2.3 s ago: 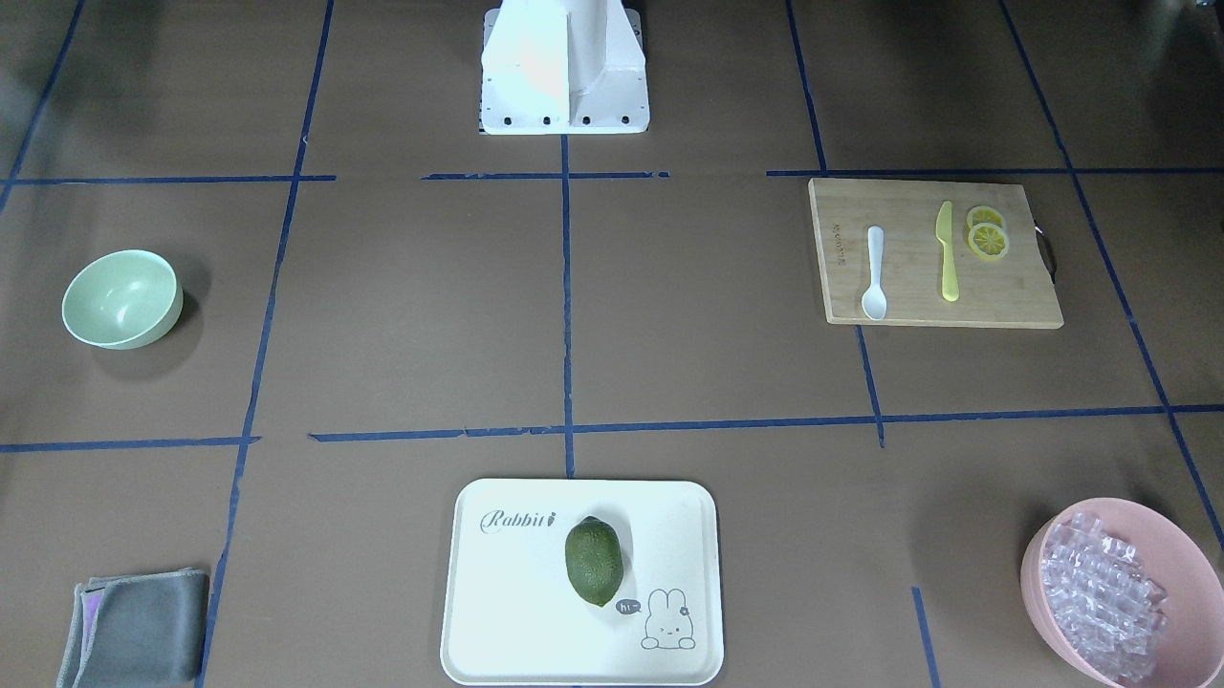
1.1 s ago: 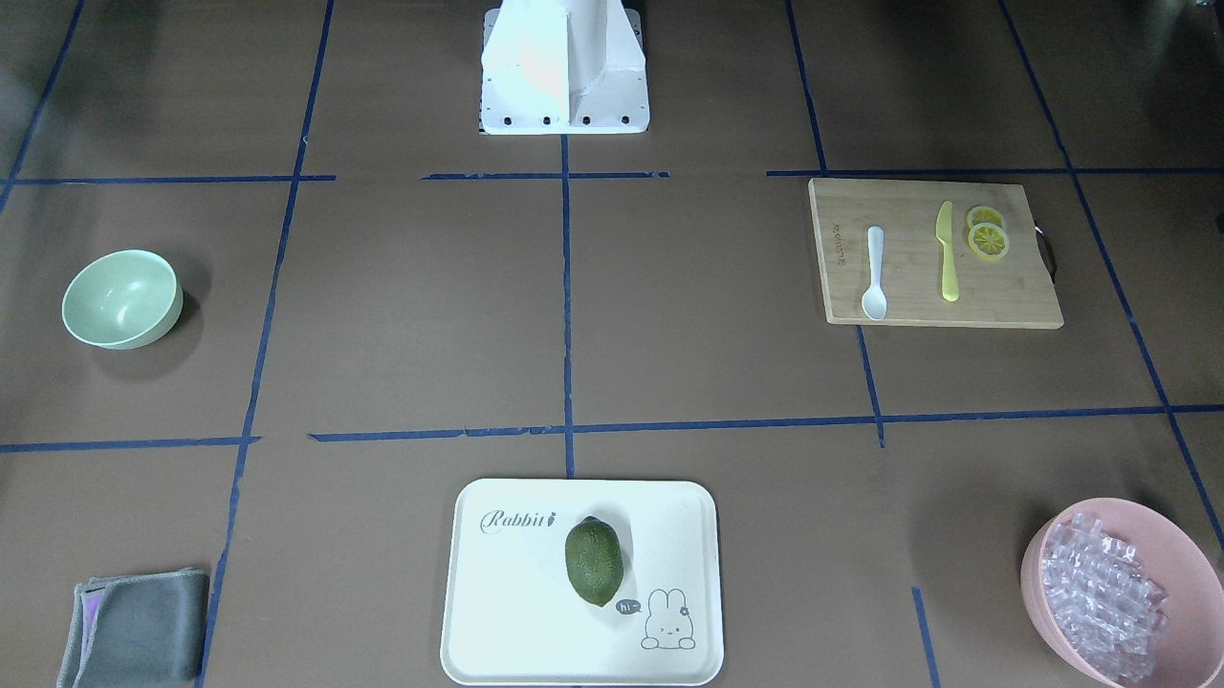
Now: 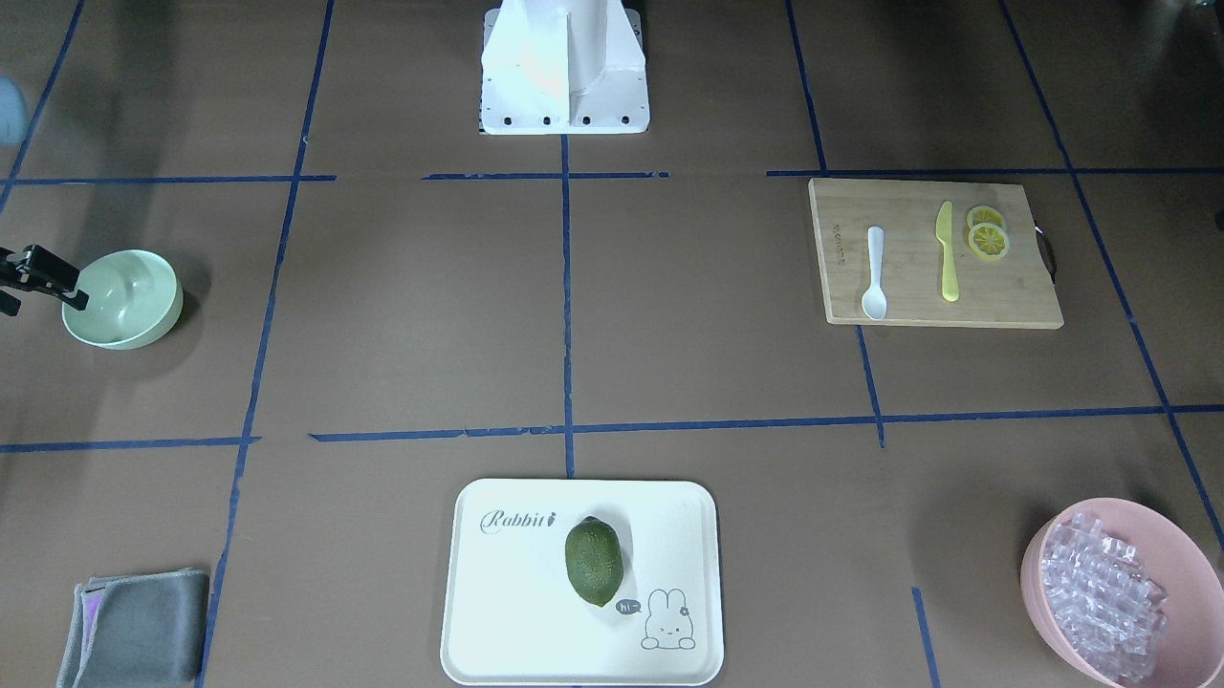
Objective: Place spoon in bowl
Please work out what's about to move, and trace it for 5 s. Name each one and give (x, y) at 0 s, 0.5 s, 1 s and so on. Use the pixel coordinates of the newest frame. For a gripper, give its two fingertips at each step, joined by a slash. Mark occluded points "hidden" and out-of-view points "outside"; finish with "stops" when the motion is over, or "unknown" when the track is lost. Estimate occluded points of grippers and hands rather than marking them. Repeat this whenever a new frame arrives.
mint green bowl: (122, 298) (128, 302) (204, 300) (345, 292) (469, 294) (523, 308) (562, 318) stops
robot's left gripper: outside/(1222, 225) outside/(1222, 225) outside/(1222, 225) outside/(1222, 222) outside/(1222, 225) outside/(1217, 224) outside/(1213, 223) outside/(1169, 224) (1033, 271)/(974, 251) (940, 284)/(878, 264) (920, 286)/(861, 265)
robot's right gripper: (81, 303)/(16, 309) (99, 310)/(65, 313) (126, 311)/(123, 312) (310, 301)/(308, 302) (479, 302)/(476, 303) (515, 313)/(512, 313) (523, 319)/(515, 319) (521, 304)/(477, 302) (297, 298)/(234, 294) (115, 322)/(51, 323) (98, 338)/(23, 343)

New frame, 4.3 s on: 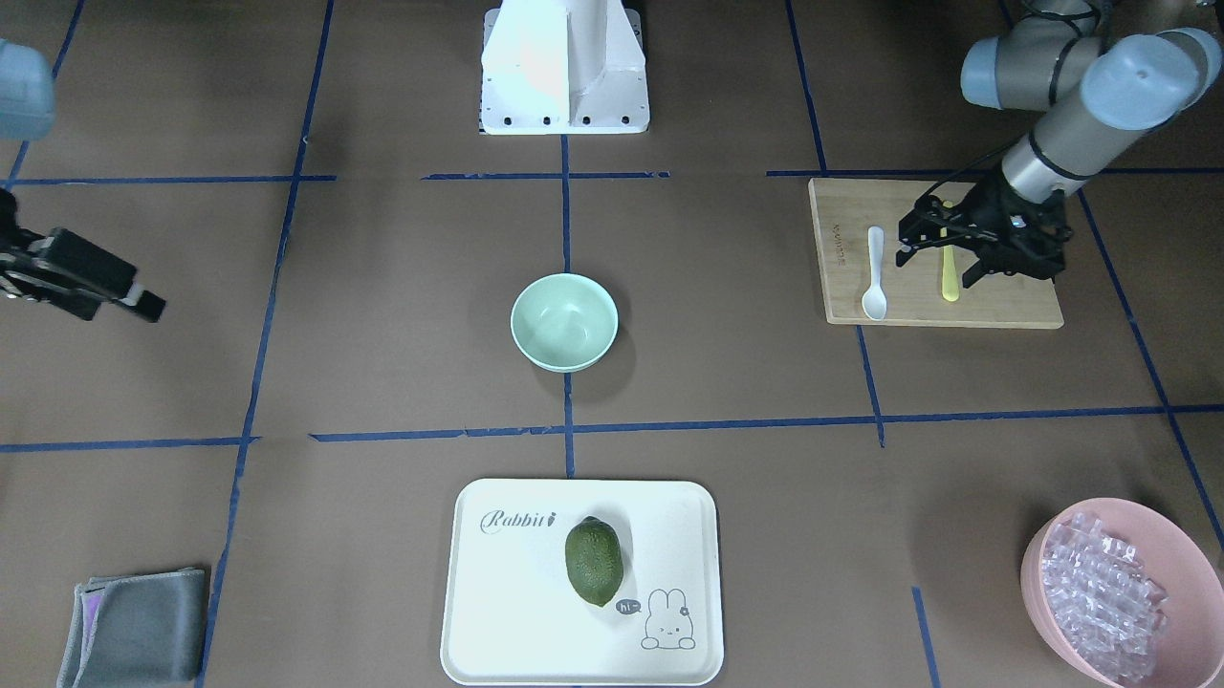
white plastic spoon: (874, 275) (874, 275) (874, 275) (874, 275) (875, 277) (874, 279) (863, 277) (760, 282) (656, 286) (569, 294) (572, 315)
robot's left gripper: (964, 284)/(902, 264) (925, 286)/(865, 265) (917, 286)/(859, 266) (912, 287)/(860, 269) (899, 287)/(853, 270) (888, 285)/(857, 273) (861, 280)/(851, 277) (735, 279)/(726, 276) (602, 275)/(592, 273) (575, 288)/(564, 286) (580, 298)/(561, 294)
robot's right gripper: (169, 312)/(108, 311) (95, 336)/(24, 339) (106, 336)/(31, 341) (108, 335)/(34, 339) (109, 334)/(35, 339) (109, 334)/(35, 339) (109, 334)/(35, 339) (110, 333)/(36, 338) (113, 329)/(39, 335) (118, 324)/(43, 330) (132, 321)/(59, 328)

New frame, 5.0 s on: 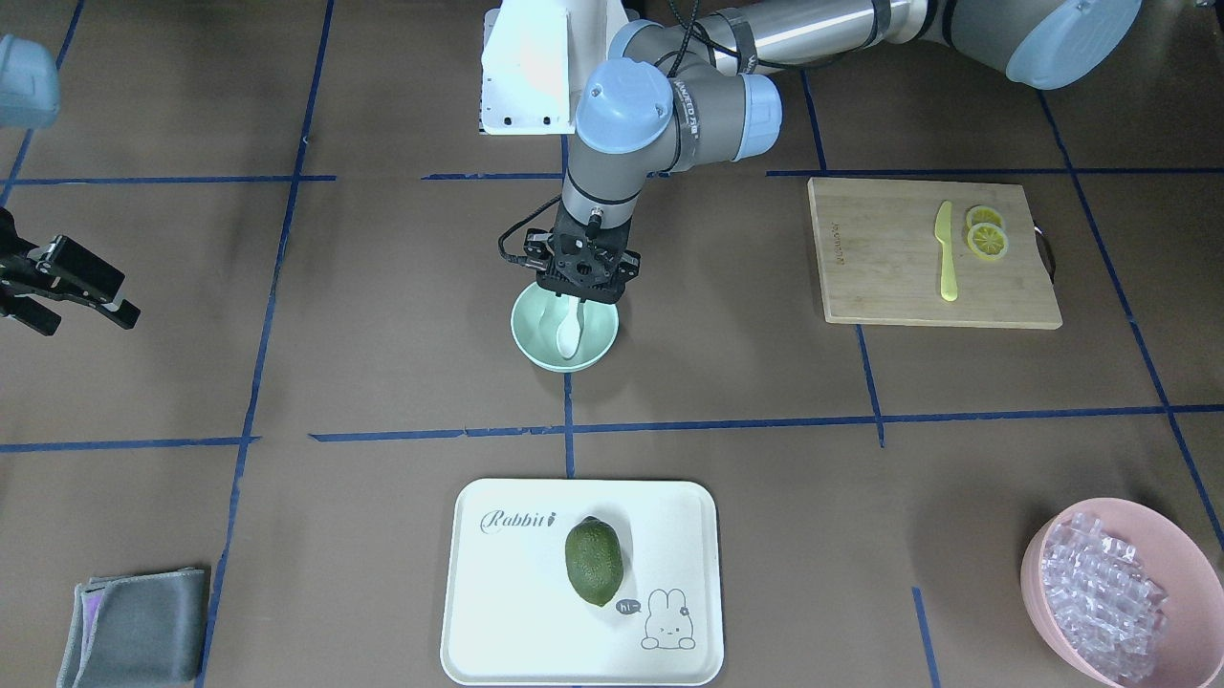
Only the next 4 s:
robot's left gripper: (580, 298)/(561, 294) (633, 309)/(572, 298) (822, 323)/(760, 311) (1060, 319)/(995, 298) outside/(1187, 250) outside stops
robot's right gripper: (132, 321)/(59, 328) (124, 323)/(50, 327) (60, 312)/outside outside outside outside outside stops

